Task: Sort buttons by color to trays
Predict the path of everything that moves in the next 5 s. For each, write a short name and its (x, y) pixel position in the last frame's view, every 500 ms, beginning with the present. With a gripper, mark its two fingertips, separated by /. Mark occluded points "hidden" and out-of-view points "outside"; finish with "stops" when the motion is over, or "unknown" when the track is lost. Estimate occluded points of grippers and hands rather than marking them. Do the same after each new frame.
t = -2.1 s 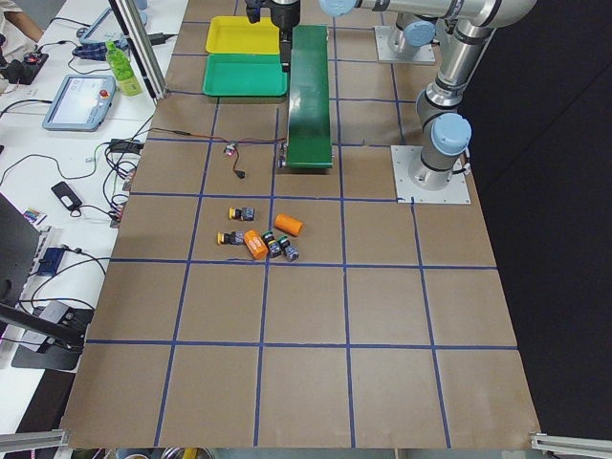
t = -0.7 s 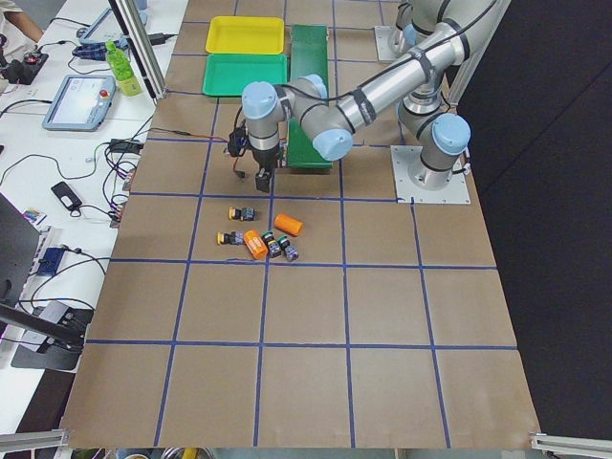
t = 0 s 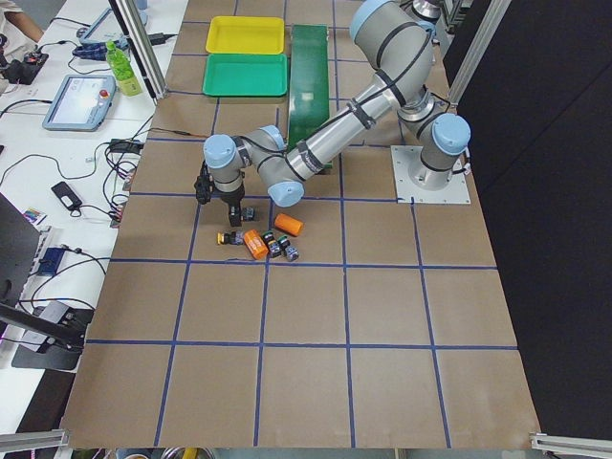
yellow push button: (242, 214) (242, 214) (246, 196) (256, 174) (287, 147) (304, 132) (305, 132) (305, 129) (305, 126) (305, 123) hidden
yellow push button: (230, 238) (230, 238) (230, 238) (230, 238) (230, 238) (230, 238) (230, 238) (230, 238) (230, 238) (232, 233) (238, 206)
robot's left gripper: (239, 224)/(239, 201) (242, 222)/(242, 203) (245, 215)/(245, 206) (260, 177)/(260, 167) (299, 142)/(298, 134) (307, 142)/(306, 133) (298, 145)/(295, 127) (264, 174)/(262, 152) (222, 223)/(225, 199) (224, 246)/(228, 221) (236, 247)/(237, 230)

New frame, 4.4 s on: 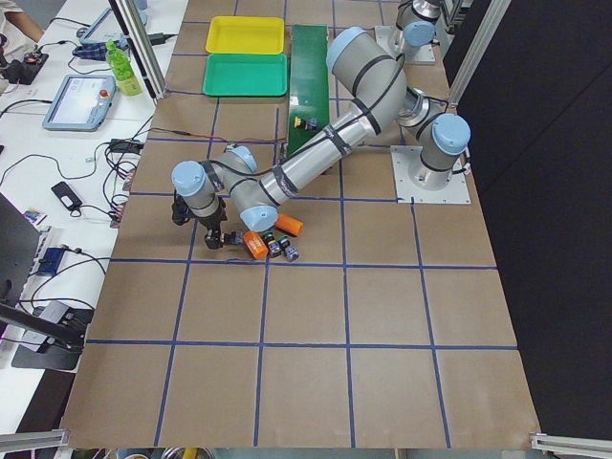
yellow push button: (305, 123) hidden hidden hidden hidden (305, 107) (305, 103) (305, 100) (306, 96) (306, 94) (306, 91)
yellow push button: (230, 238) (237, 211) (243, 185) (250, 158) (272, 143) (293, 131) (297, 133) hidden hidden hidden (297, 119)
robot's left gripper: (221, 245)/(225, 220) (234, 248)/(236, 228) (236, 232)/(237, 221) (251, 172)/(252, 161) (290, 135)/(290, 125) (300, 139)/(300, 130) (304, 140)/(304, 122) (284, 148)/(283, 127) (252, 206)/(256, 182) (243, 242)/(255, 218) (244, 250)/(257, 228)

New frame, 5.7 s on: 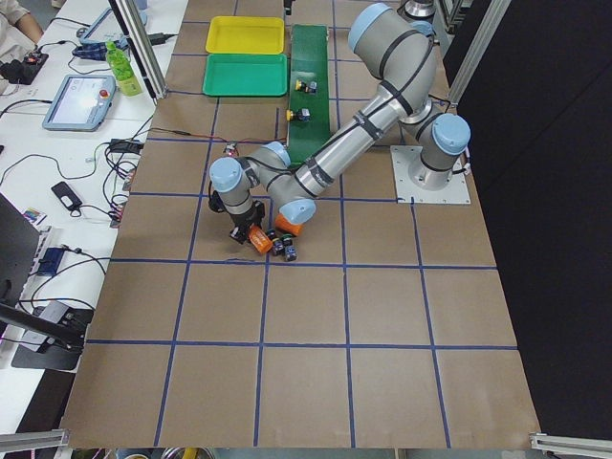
yellow push button: (306, 86) hidden hidden hidden hidden (306, 72) (305, 69) (303, 65) (299, 60) (295, 55) (286, 42)
yellow push button: (297, 115) (297, 111) (297, 109) hidden hidden hidden hidden (297, 92) (297, 89) (297, 86) (298, 83)
orange cylinder with white print: (259, 239) (275, 187) (289, 149) (297, 142) (305, 135) (312, 128) (312, 124) (312, 121) (312, 117) (312, 114) hidden
green push button: (274, 242) (274, 242) (274, 242) (274, 242) (274, 242) (274, 242) (274, 242) (274, 242) (274, 242) (274, 242) (276, 226)
robot's left gripper: (250, 240)/(259, 228) (254, 188)/(266, 178) (286, 146)/(299, 139) (299, 131)/(312, 126) (296, 130)/(315, 123) (281, 141)/(301, 129) (268, 204)/(284, 184) (257, 239)/(276, 220) (257, 246)/(277, 228) (260, 250)/(280, 232) (263, 248)/(277, 237)
robot's right gripper: (290, 17)/(294, 3) (279, 33)/(283, 23) (281, 32)/(283, 23) (286, 42)/(288, 33) (288, 48)/(291, 39) (291, 53)/(295, 44) (295, 62)/(299, 52) (299, 69)/(303, 58) (302, 69)/(304, 62) (297, 64)/(298, 60) (273, 41)/(275, 37)

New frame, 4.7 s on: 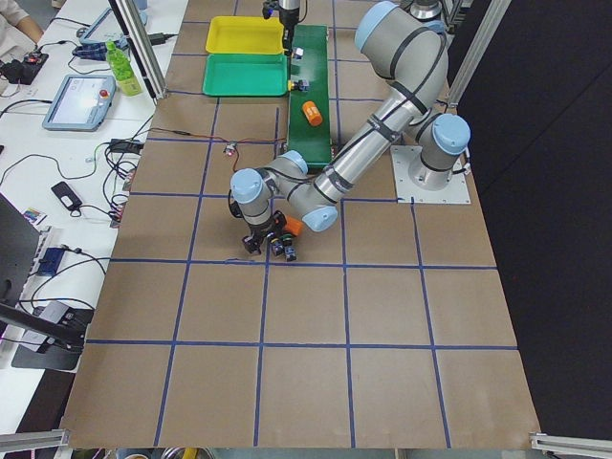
yellow push button: (294, 53) (282, 36) (271, 20) (264, 20) (259, 26) (255, 31) stops
yellow push button: (297, 85) (298, 82) (298, 79) hidden hidden hidden hidden hidden hidden (298, 60) (298, 57)
orange cylinder with white print: (312, 113) hidden hidden hidden hidden (311, 98) hidden hidden hidden (310, 85) (310, 82)
green push button: (274, 242) (277, 217) (279, 192) (287, 169) (298, 147) (307, 129) (306, 126) (306, 123) (306, 119) (306, 116) (306, 113)
robot's left gripper: (260, 251)/(280, 234) (265, 242)/(273, 235) (268, 206)/(274, 199) (292, 156)/(294, 149) (307, 132)/(307, 126) (301, 134)/(301, 126) (289, 139)/(290, 120) (283, 181)/(290, 159) (283, 228)/(296, 205) (283, 236)/(297, 214) (282, 233)/(296, 215)
robot's right gripper: (290, 58)/(291, 54) (268, 34)/(270, 30) (264, 21)/(265, 16) (260, 21)/(261, 16) (256, 23)/(257, 15) (256, 26)/(259, 13) (266, 15)/(269, 3) (284, 5)/outside (292, 26)/(294, 13) (293, 48)/(294, 36) (295, 62)/(297, 49)

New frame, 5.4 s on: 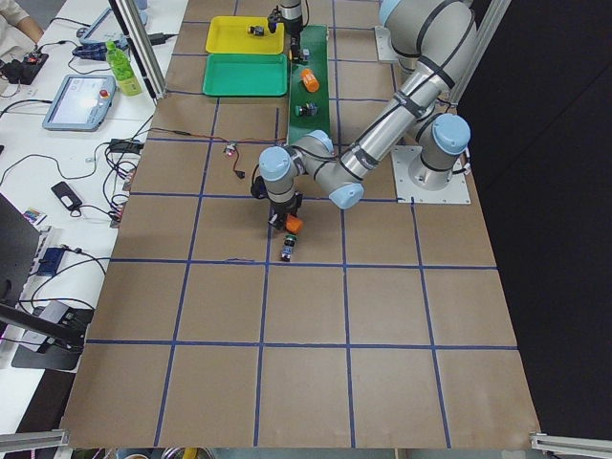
yellow push button: (298, 54) (285, 41) (271, 28) (264, 27) (258, 32) stops
orange cylinder with white print: (310, 79) hidden hidden hidden hidden (309, 67) (309, 64) (309, 62) (309, 59) (309, 57) hidden
orange cylinder: (290, 223) (298, 184) (307, 146) (310, 133) (311, 129) (311, 126) (311, 122) (311, 119) (311, 116) (311, 112) (311, 109)
green push button: (306, 110) hidden hidden hidden hidden hidden hidden (306, 89) (306, 87) (306, 83) (306, 80)
green push button: (288, 248) (288, 248) (288, 248) (288, 248) (288, 248) (288, 248) (288, 248) (288, 248) (288, 248) (290, 227) (294, 184)
robot's left gripper: (285, 227)/(294, 217) (283, 184)/(294, 177) (299, 145)/(311, 140) (305, 135)/(317, 132) (289, 131)/(312, 124) (271, 173)/(292, 157) (272, 226)/(296, 211) (277, 251)/(302, 240) (277, 254)/(302, 246) (282, 243)/(291, 241) (280, 186)/(289, 184)
robot's right gripper: (298, 65)/(299, 52) (297, 60)/(298, 55) (275, 37)/(277, 32) (258, 31)/(260, 25) (255, 33)/(257, 27) (253, 35)/(258, 23) (257, 24)/(262, 11) outside outside outside outside

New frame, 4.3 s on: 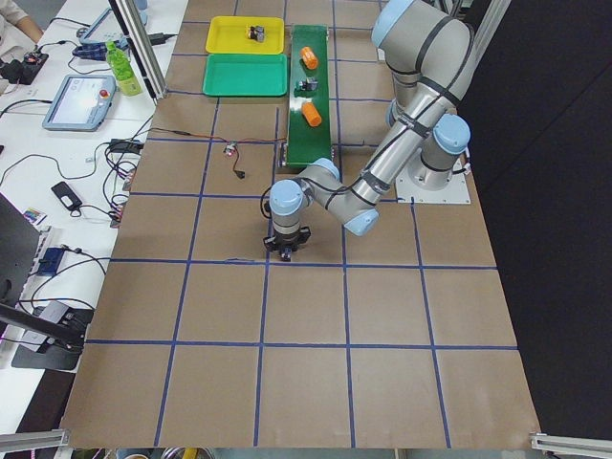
orange cylinder with white print: (309, 57) hidden hidden hidden (309, 45) hidden hidden (310, 39) (310, 38) stops
orange cylinder: (311, 114) (311, 111) (311, 108) (312, 105) (312, 101) (312, 99) (311, 95) (311, 91) (311, 88) (311, 84) (311, 81)
green push button: (306, 85) (306, 82) (306, 78) (306, 76) hidden (306, 69) (306, 67) (306, 64) (306, 61) (306, 59) (306, 56)
green push button: (288, 248) (292, 205) (296, 161) (300, 126) (307, 129) (309, 129) (310, 126) (310, 122) (309, 118) (309, 115) (309, 112)
robot's left gripper: (279, 251)/(297, 246) (280, 218)/(290, 216) (282, 155)/(291, 152) (297, 131)/(303, 126) (306, 134)/(309, 128) (305, 136)/(308, 119) (288, 102)/(292, 82) (290, 83)/(295, 64) (292, 81)/(295, 61) (289, 81)/(292, 61) (287, 80)/(290, 61)
robot's right gripper: outside outside outside (304, 0)/outside (305, 1)/outside (307, 7)/outside (307, 19)/(309, 6) (309, 34)/(309, 21) (311, 46)/(310, 33) (309, 55)/(308, 43) (309, 62)/(308, 50)

